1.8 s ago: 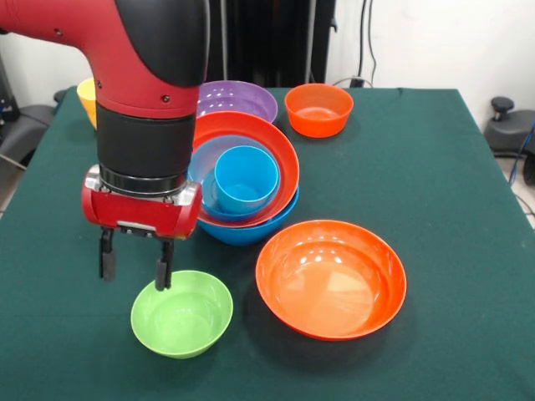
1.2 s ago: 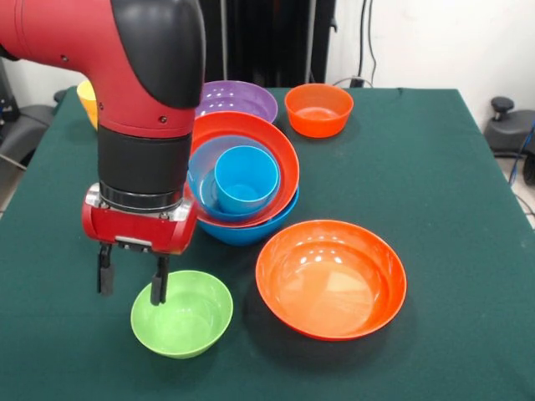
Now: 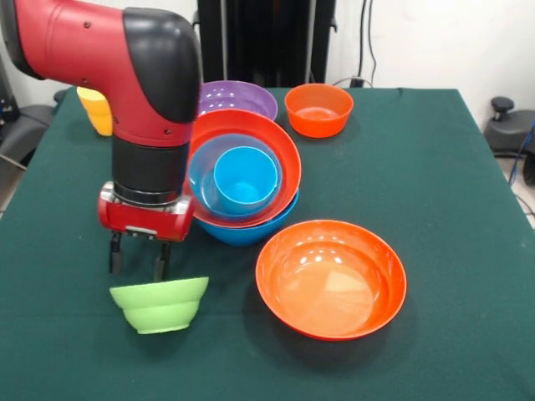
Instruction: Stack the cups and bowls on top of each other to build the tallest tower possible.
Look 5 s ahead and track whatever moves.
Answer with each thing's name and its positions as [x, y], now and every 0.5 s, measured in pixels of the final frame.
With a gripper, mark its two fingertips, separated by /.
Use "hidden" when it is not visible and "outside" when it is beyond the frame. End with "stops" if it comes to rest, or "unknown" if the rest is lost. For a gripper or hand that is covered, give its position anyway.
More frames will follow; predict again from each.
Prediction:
green bowl: [160, 305] [162, 307] [159, 322] [157, 332] stops
gripper: [158, 281]/[126, 275] [173, 268]/[142, 263] [167, 231]/[135, 225] [144, 184]/[107, 176] [101, 194]/[58, 183] [84, 248]/[38, 238] [101, 299]/[56, 289] [140, 331]/[95, 322] [136, 344]/[94, 335] [120, 291]/[83, 283] [116, 255]/[81, 247]

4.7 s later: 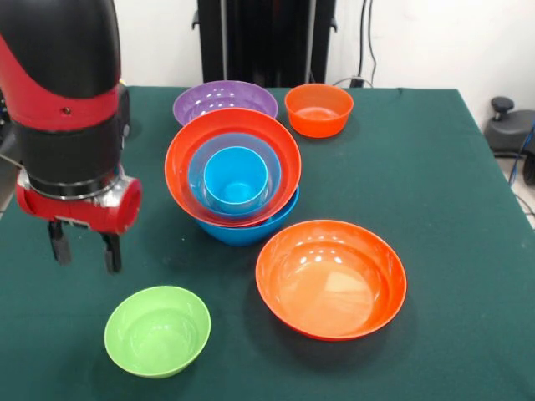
green bowl: [157, 332] [157, 332] [157, 332] [157, 332] [157, 332] [157, 332] [157, 332] [157, 332] [158, 332] [162, 335] [171, 346]
gripper: [110, 273]/[74, 265] [123, 250]/[89, 242] [136, 237]/[101, 230] [133, 237]/[97, 230] [132, 250]/[94, 242] [128, 278]/[88, 270] [120, 301]/[79, 292] [131, 320]/[93, 312] [152, 331]/[117, 324] [163, 341]/[129, 335] [143, 348]/[141, 348]

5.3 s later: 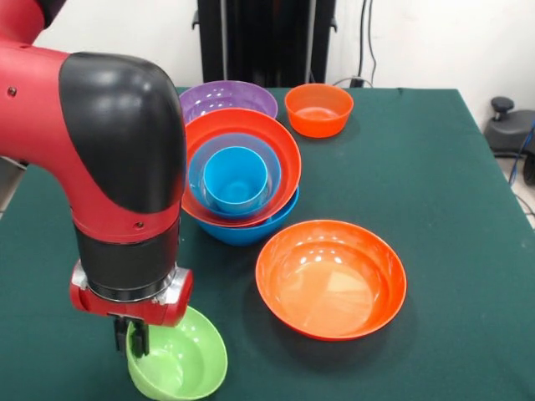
green bowl: [176, 353] [172, 338] [160, 280] [138, 187] [127, 112] [153, 110] [186, 109] [205, 96] [213, 95] [216, 96] [187, 130]
gripper: [137, 353]/[137, 353] [132, 351]/[132, 351] [123, 289]/[123, 289] [90, 192]/[90, 192] [74, 112]/[74, 112] [102, 110]/[102, 110] [141, 113]/[141, 113] [167, 96]/[167, 96] [174, 96]/[174, 96] [177, 97]/[177, 97] [197, 101]/[162, 93]

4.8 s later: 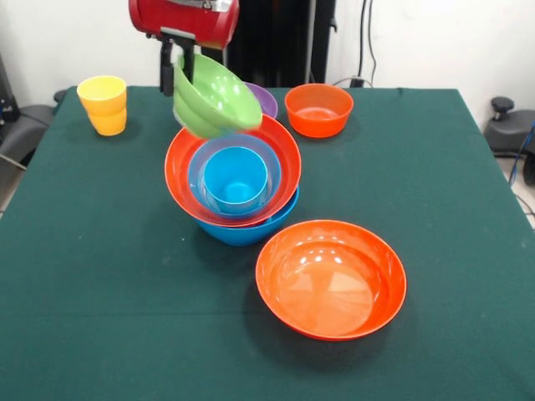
green bowl: [217, 97] [163, 167] [149, 265] [138, 261] [145, 263] stops
gripper: [178, 97]/[178, 97] [198, 102]/[163, 93] [199, 102]/[164, 94] [199, 102]/[164, 94] [197, 112]/[162, 104] [174, 166]/[139, 157] [143, 249]/[105, 239] [127, 269]/[87, 259] [116, 276]/[75, 265] [90, 268]/[49, 257] [76, 260]/[34, 248]

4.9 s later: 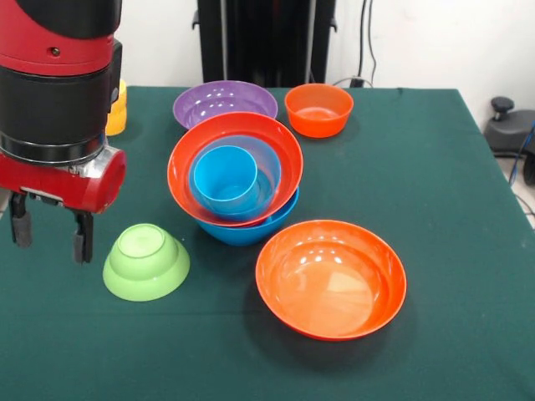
gripper: [77, 261]/[34, 248] [83, 246]/[41, 234] [80, 144]/[41, 132] [58, 75]/[25, 63] [81, 86]/[50, 77] [127, 97]/[96, 90] [146, 71]/[116, 67] [138, 22]/[109, 16] outside outside outside

